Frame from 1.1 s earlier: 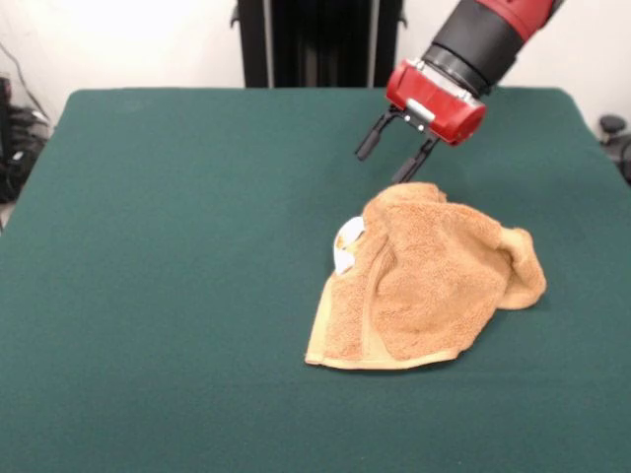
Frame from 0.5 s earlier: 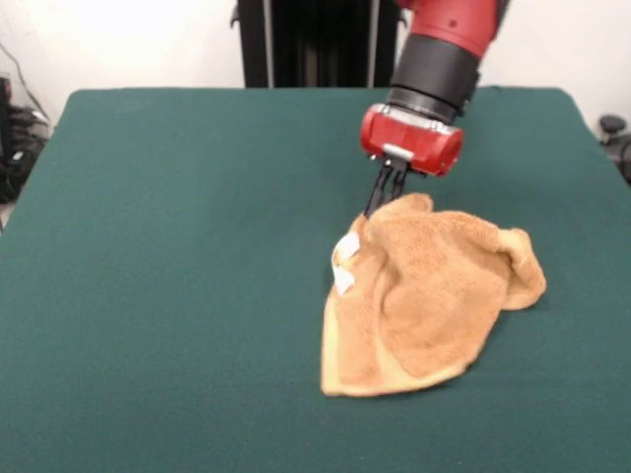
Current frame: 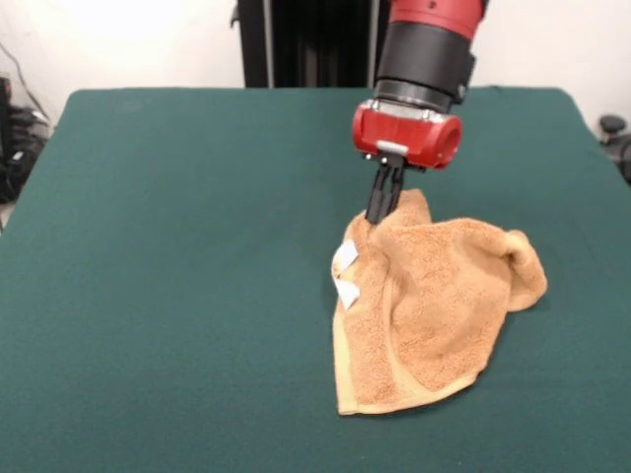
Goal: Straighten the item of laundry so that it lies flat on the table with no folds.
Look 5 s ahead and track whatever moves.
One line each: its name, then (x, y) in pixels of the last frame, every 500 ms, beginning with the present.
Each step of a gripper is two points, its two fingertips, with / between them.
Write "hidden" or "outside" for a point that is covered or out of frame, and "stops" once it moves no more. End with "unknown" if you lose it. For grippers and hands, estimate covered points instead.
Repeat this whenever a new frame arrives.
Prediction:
orange towel: (430, 301) (438, 298) (443, 300) (443, 310) (443, 313) (445, 315) (446, 316) (446, 316) (444, 316) (438, 315) (436, 313)
robot gripper with black fingers: (371, 221)/(385, 226) (387, 213)/(429, 220) (400, 224)/(449, 230) (396, 256)/(440, 260) (376, 266)/(413, 282) (381, 267)/(412, 283) (398, 280)/(410, 286) (399, 281)/(410, 287) (390, 278)/(403, 284) (360, 273)/(375, 279) (342, 261)/(358, 267)

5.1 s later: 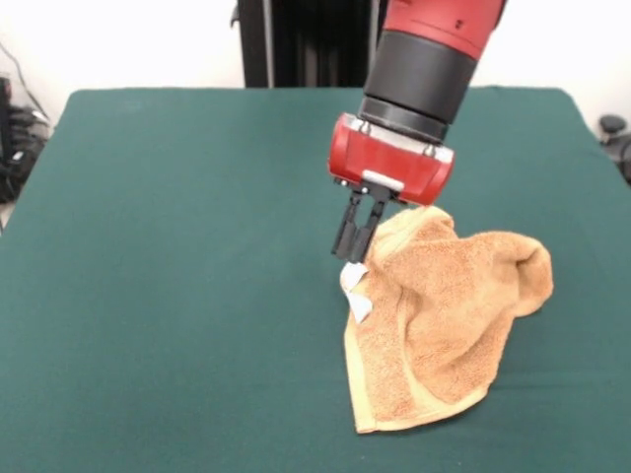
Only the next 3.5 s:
orange towel: (436, 312) (436, 312) (436, 312) (436, 312) (462, 304) (523, 281) (543, 261) (547, 259)
robot gripper with black fingers: (338, 256)/(355, 262) (304, 271)/(317, 277) (285, 292)/(294, 297) (317, 298)/(324, 303) (399, 278)/(406, 283) (513, 227)/(521, 231) (567, 187)/(575, 191) (613, 148)/(616, 152)

